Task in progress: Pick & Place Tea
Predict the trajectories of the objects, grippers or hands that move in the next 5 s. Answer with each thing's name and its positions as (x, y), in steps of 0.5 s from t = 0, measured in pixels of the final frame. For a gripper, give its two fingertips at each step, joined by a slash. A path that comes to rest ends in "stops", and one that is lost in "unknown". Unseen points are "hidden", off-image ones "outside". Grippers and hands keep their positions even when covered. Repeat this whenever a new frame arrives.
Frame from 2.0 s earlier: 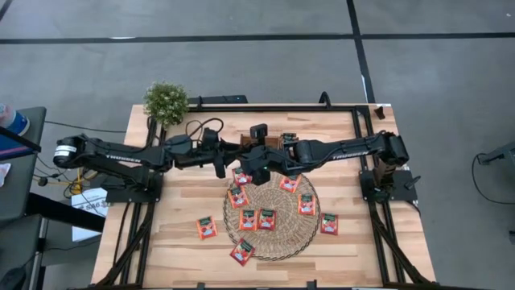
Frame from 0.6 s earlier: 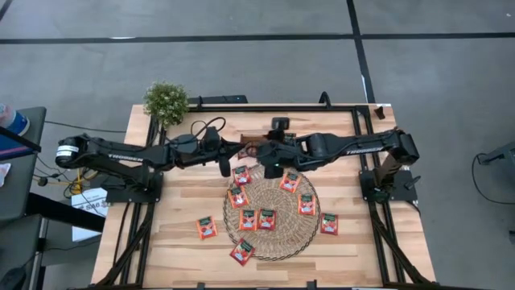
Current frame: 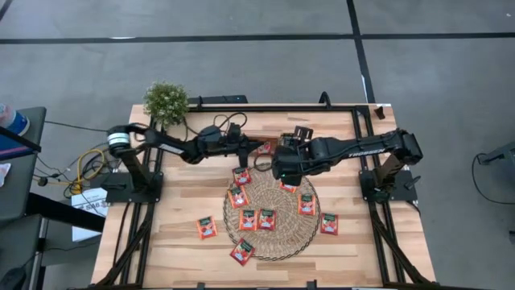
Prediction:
red tea bag: (264, 147) (270, 141) (268, 137) (270, 136) (270, 137) (270, 138) (270, 141) stops
robot's left gripper: (264, 142)/(264, 142) (271, 135)/(271, 135) (269, 133)/(269, 133) (272, 131)/(272, 131) (272, 132)/(272, 132) (271, 131)/(271, 131) (274, 133)/(274, 134) (271, 133)/(273, 136) (263, 128)/(265, 132) (233, 156)/(235, 160) (236, 164)/(238, 168)

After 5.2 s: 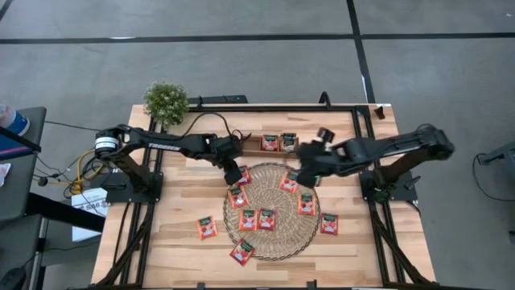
red tea bag: (241, 176) (241, 176) (241, 176) (241, 176) (242, 175) (242, 174) (236, 171) (231, 169) stops
robot's left gripper: (237, 164)/(238, 168) (237, 164)/(238, 168) (238, 162)/(240, 166) (237, 164)/(239, 168) (237, 166)/(239, 170) (236, 165)/(237, 169) (228, 158)/(229, 163) (228, 157)/(230, 161) (225, 159)/(227, 162) stops
robot's right gripper: (300, 156)/(303, 149) (309, 161)/(312, 155) (305, 166)/(308, 160) stops

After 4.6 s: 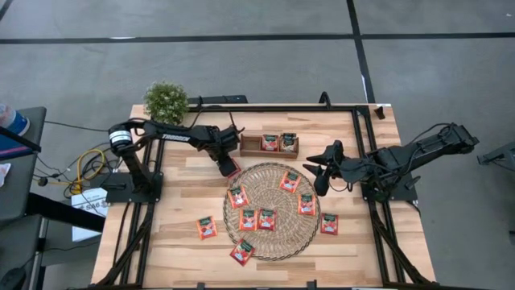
red tea bag: (230, 168) (231, 167) (230, 167) (227, 170) (226, 171) (226, 171) (226, 170) (226, 165) (228, 154) (245, 146) (265, 145)
robot's left gripper: (225, 161)/(227, 164) (223, 159)/(225, 162) (224, 162)/(224, 162) (222, 163)/(222, 163) (221, 164)/(221, 164) (218, 164)/(221, 168) (219, 163)/(224, 167) (220, 167)/(222, 168) (216, 152)/(216, 152) (250, 131)/(250, 131) (268, 134)/(268, 134)

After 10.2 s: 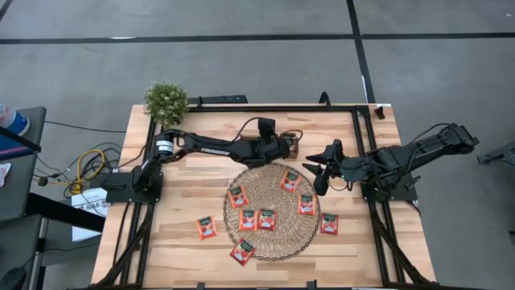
robot's left gripper: (272, 126)/(271, 133) (244, 129)/(248, 137) (239, 157)/(242, 166) (262, 189)/(260, 198) (266, 196)/(265, 204) (265, 203)/(264, 212) stops
robot's right gripper: (303, 164)/(305, 159) (310, 188)/(312, 182) (318, 200)/(319, 195) (316, 194)/(317, 188) (324, 185)/(325, 178) (343, 159)/(343, 153) (339, 175)/(337, 170) (332, 182)/(329, 176) (331, 178)/(328, 173) stops

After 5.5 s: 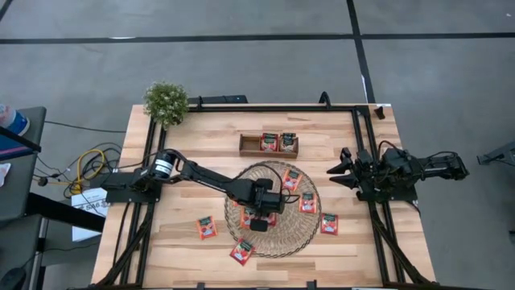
robot's left gripper: (267, 206)/(267, 208) (267, 205)/(267, 205) (278, 173)/(278, 173) (269, 124)/(269, 124) (269, 129)/(269, 129) (270, 131)/(270, 131) (270, 135)/(270, 135) (270, 137)/(270, 137) (270, 137)/(269, 137) (269, 126)/(267, 132) (243, 171)/(243, 179)

